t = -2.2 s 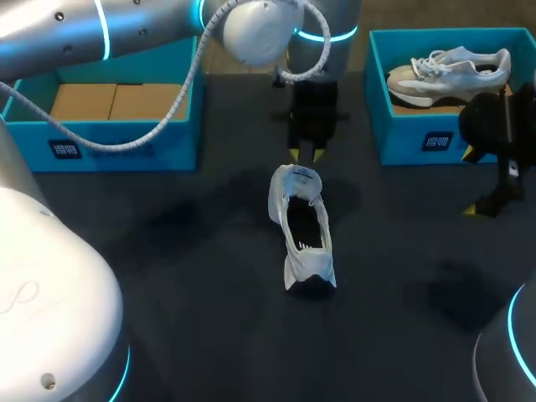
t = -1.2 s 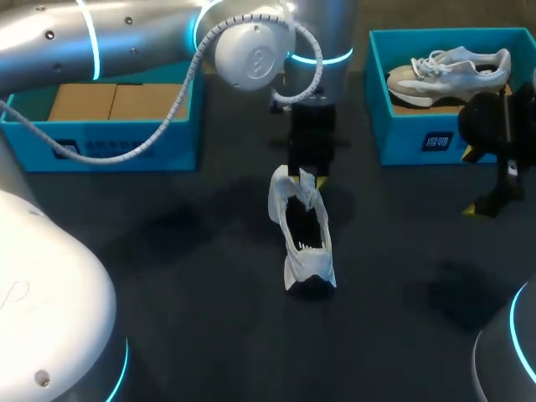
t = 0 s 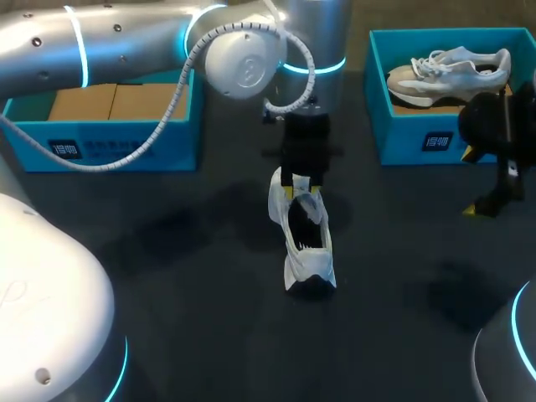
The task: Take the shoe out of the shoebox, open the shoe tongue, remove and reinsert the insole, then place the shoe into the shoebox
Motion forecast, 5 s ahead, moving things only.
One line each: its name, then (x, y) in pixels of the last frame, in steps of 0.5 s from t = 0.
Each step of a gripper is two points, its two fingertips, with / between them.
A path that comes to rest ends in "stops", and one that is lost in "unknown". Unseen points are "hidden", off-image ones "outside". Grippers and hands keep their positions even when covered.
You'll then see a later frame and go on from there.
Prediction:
robot's left gripper: (307, 194)/(291, 194) (314, 210)/(296, 210) (308, 224)/(291, 225) (310, 207)/(295, 209) (311, 223)/(298, 226) (312, 214)/(287, 226) (317, 212)/(280, 229) (303, 216)/(284, 245) (303, 230)/(305, 270) (306, 248)/(311, 289) (307, 265)/(311, 297)

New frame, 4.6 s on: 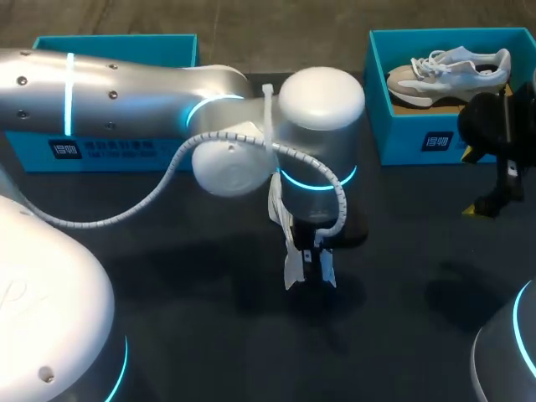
white sneaker with black stripes: (302, 228) (302, 228) (299, 216) (294, 197) (289, 177) (283, 162) (278, 150) (272, 138) (242, 113) (182, 91) (137, 82)
robot's left gripper: (307, 251)/(312, 291) (306, 268)/(309, 296) (307, 283)/(307, 292) (305, 277)/(305, 285) (295, 240)/(294, 248) (283, 201)/(281, 210) (281, 190)/(278, 198) (268, 183)/(263, 191) (211, 156)/(204, 162) (150, 127)/(143, 131) (104, 111)/(96, 114)

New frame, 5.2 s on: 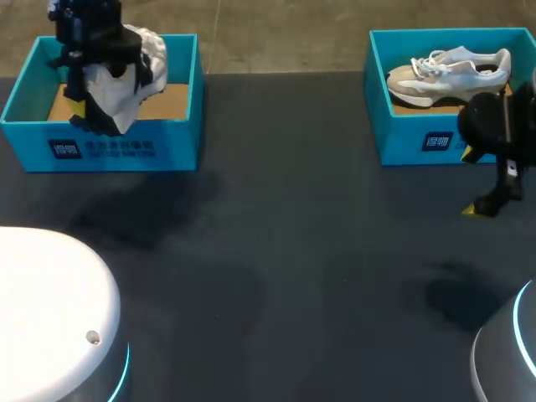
white sneaker with black stripes: (121, 80) (115, 79) (75, 69) (45, 54) (32, 43) (31, 39) (40, 39) (53, 40) (68, 54) (75, 66) (84, 72)
robot's left gripper: (89, 111)/(81, 115) (83, 109)/(75, 113) (60, 107)/(53, 110) (8, 86)/(1, 90) (8, 73)/(1, 78) (10, 73)/(4, 77) (11, 68)/(4, 72) outside outside outside (12, 62)/(3, 58)

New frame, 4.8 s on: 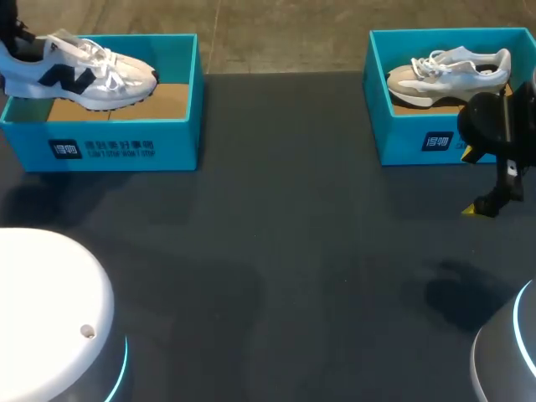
white sneaker with black stripes: (77, 73) (93, 74) (103, 94) (109, 109) (113, 121) stops
robot's left gripper: (3, 59)/outside (25, 67)/(16, 64) (38, 94)/(30, 91) (49, 116)/(42, 114) (55, 127)/(48, 124) (64, 123)/(45, 117) (66, 106)/(30, 95) (57, 76)/(15, 76) (54, 50)/(11, 54) stops
robot's right gripper: (469, 212)/(467, 165) (469, 212)/(467, 165) (469, 212)/(467, 165) (469, 212)/(467, 165) (469, 212)/(467, 165) (469, 212)/(467, 165) (469, 212)/(467, 165) (469, 212)/(467, 165) (492, 184)/(490, 136) (497, 138)/(494, 94) (486, 90)/(499, 54)

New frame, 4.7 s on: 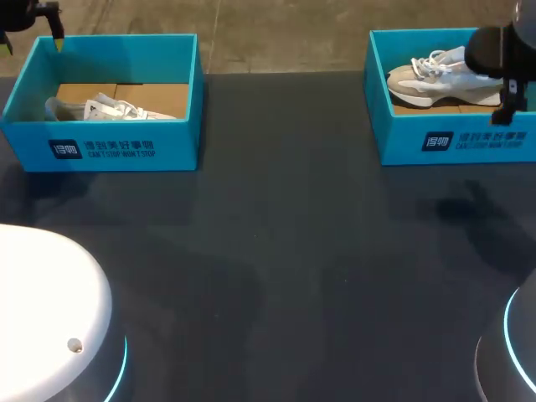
robot's right gripper: (493, 123)/(495, 81) (484, 75)/(503, 45) (488, 66)/(516, 42) (494, 36)/(533, 25) (499, 39)/outside (499, 45)/outside (493, 56)/(526, 57) (493, 61)/(523, 62) (489, 66)/(522, 67) (491, 74)/(522, 75) (493, 82)/(516, 83)

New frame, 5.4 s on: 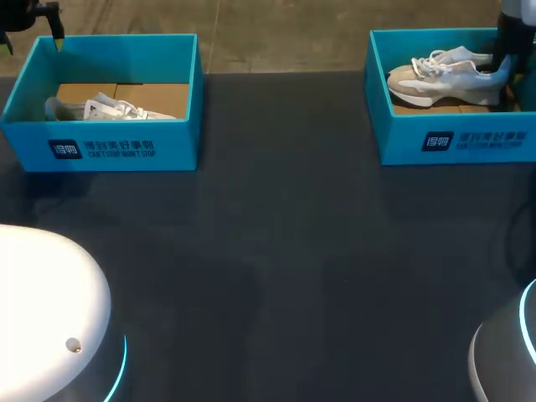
white and beige sneaker: (451, 79) (451, 82) (458, 68) (466, 45) (471, 28) (470, 24) (461, 27) (448, 31) (423, 53) (394, 85) (356, 126)
robot's right gripper: (498, 82)/(513, 82) (502, 83)/(508, 83) (511, 71)/(517, 71) (521, 48)/(527, 48) (528, 25)/(534, 25) (526, 17)/(533, 17) (528, 19)/(534, 18) (514, 24)/(521, 23) (488, 52)/(496, 51) (464, 83)/(472, 82) (432, 113)/(441, 111)

